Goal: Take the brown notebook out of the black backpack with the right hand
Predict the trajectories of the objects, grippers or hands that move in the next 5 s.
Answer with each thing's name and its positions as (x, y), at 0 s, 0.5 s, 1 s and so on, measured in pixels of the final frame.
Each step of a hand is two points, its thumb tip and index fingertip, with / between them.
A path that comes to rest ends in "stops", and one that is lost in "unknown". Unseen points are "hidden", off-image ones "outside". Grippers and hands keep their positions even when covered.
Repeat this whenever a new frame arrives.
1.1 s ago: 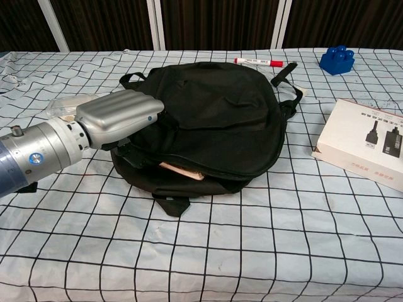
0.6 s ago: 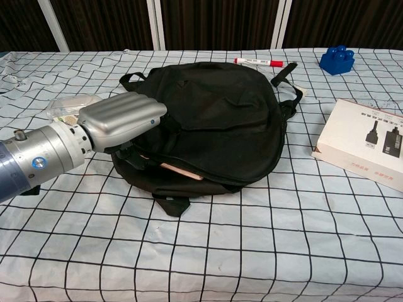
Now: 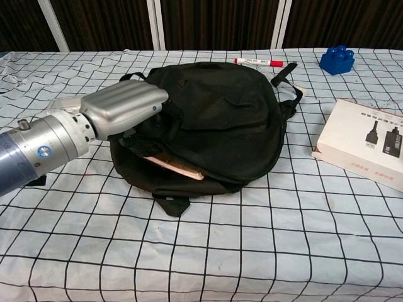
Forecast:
black backpack: (200, 131) (199, 129) (196, 112) (196, 116) (196, 118) (196, 116) (196, 115) stops
brown spiral notebook: (194, 140) (194, 140) (194, 140) (194, 140) (194, 140) (194, 140) (194, 140) (193, 139) (191, 135) (191, 130) (198, 108)
left robot hand: (159, 152)/(169, 140) (146, 90)/(157, 81) (134, 59)/(145, 48) (142, 65)/(153, 55) (150, 63)/(161, 52) (149, 57)/(161, 47) (147, 55)/(159, 45) (146, 54)/(158, 44) (143, 54)/(155, 43) (139, 51)/(152, 40) (139, 55)/(152, 43)
right robot hand: outside outside (382, 152)/(321, 69) (264, 148)/(208, 74) (240, 159)/(189, 97) (224, 167)/(175, 110) (215, 177)/(163, 127) (207, 173)/(165, 132) (203, 157)/(178, 130) (200, 134)/(190, 110) (216, 100)/(212, 68)

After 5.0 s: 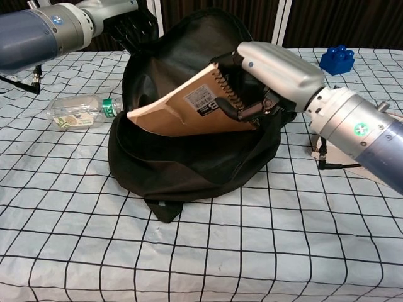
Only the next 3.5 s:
black backpack: (196, 113) (198, 120) (198, 127) (198, 132) stops
brown spiral notebook: (198, 108) (273, 51) (373, 0) (377, 2) (305, 18) (250, 75) (242, 125) (240, 125)
left robot hand: (139, 55)/(152, 43) (145, 69)/(158, 58) (146, 77)/(161, 66) (117, 79)/(144, 53) (45, 67)/(81, 13) (26, 52)/(24, 0) (29, 51)/(13, 0) outside
right robot hand: (216, 100)/(212, 68) (259, 53)/(268, 22) outside outside outside (245, 50)/(230, 11) (224, 103)/(188, 28) outside

